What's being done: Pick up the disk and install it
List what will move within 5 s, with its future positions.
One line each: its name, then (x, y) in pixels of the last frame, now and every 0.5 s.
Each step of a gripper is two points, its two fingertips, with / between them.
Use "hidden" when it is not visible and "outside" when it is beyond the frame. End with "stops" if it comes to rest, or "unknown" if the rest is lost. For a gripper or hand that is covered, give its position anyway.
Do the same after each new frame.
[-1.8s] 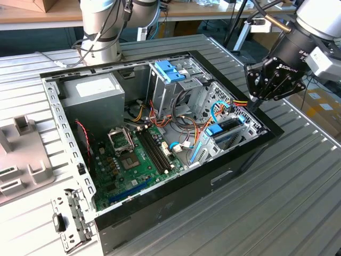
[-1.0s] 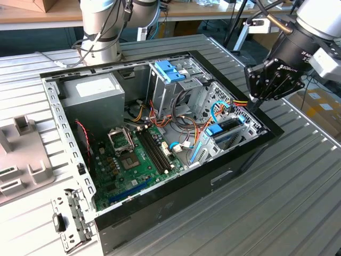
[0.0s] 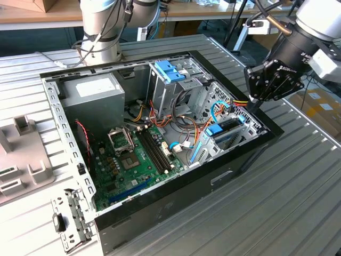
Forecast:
gripper: (251, 107)/(252, 107) (251, 107)/(251, 108) (251, 108)/(251, 108) (251, 107)/(251, 107) (251, 107)/(251, 107) (251, 107)/(251, 107) (251, 107)/(252, 107) (249, 106)/(254, 108) (246, 103)/(260, 109) (252, 99)/(265, 105) (253, 99)/(266, 104)

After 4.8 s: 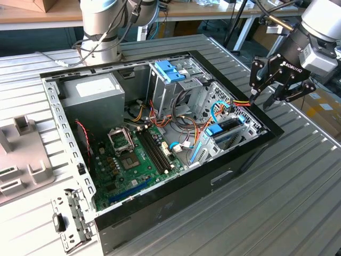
gripper: (253, 99)/(266, 105) (253, 99)/(266, 104) (254, 99)/(266, 104) (252, 98)/(264, 103) (250, 98)/(263, 103) (250, 98)/(262, 103) (249, 99)/(261, 103) (248, 100)/(261, 104) (248, 100)/(261, 104) (252, 101)/(256, 103) (253, 102)/(256, 103)

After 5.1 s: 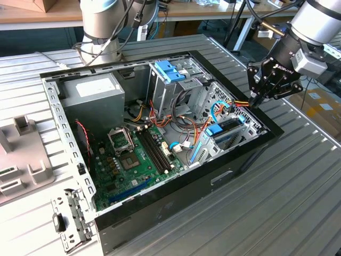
multicoloured power cable with black connectors: (239, 104) (239, 104) (239, 104) (238, 104) (238, 103) (237, 103) (235, 104) (234, 104) (232, 105) (230, 105) (229, 106)
gripper: (253, 102)/(256, 103) (253, 102)/(256, 103) (253, 101)/(256, 102) (254, 100)/(257, 101) (253, 100)/(256, 101) (252, 100)/(255, 101) (249, 102)/(252, 103) (248, 102)/(251, 103) (246, 103)/(249, 104) (245, 104)/(248, 105) (243, 105)/(246, 106)

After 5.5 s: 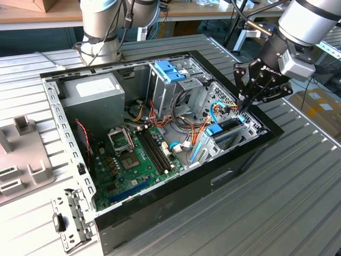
gripper: (241, 105)/(244, 106) (239, 106)/(242, 107) (238, 107)/(241, 108) (238, 108)/(241, 109) (238, 109)/(241, 110) stops

